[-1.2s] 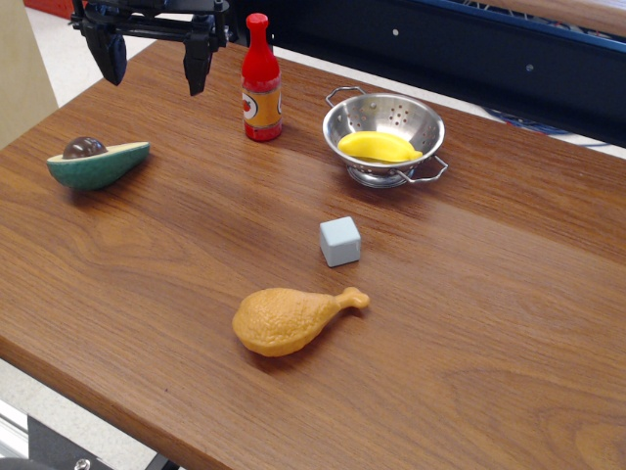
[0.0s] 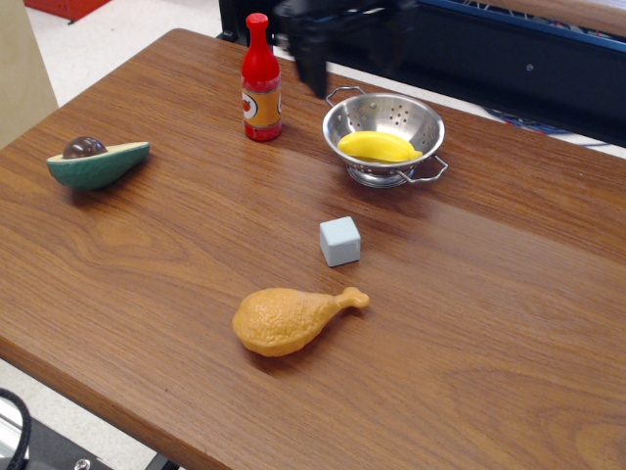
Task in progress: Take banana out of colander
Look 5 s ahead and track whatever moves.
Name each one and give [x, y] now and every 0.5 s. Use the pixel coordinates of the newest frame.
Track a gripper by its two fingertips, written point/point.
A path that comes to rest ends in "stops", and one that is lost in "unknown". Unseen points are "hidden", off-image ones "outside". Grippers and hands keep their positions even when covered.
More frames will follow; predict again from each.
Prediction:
yellow toy banana: [379, 147] [379, 147] [379, 147] [379, 148] [376, 148] [376, 142] [305, 119] [219, 114] [147, 194] [101, 235] [72, 249]
black robot gripper: [319, 97]/[391, 74] [371, 114]/[421, 78] [377, 150]/[417, 111] [371, 165]/[408, 131] [373, 165]/[399, 140] [376, 159]/[398, 136] [306, 140]/[334, 118] [219, 138]/[254, 119] [134, 219]/[178, 203] [83, 252]/[139, 233] [54, 253]/[124, 228]

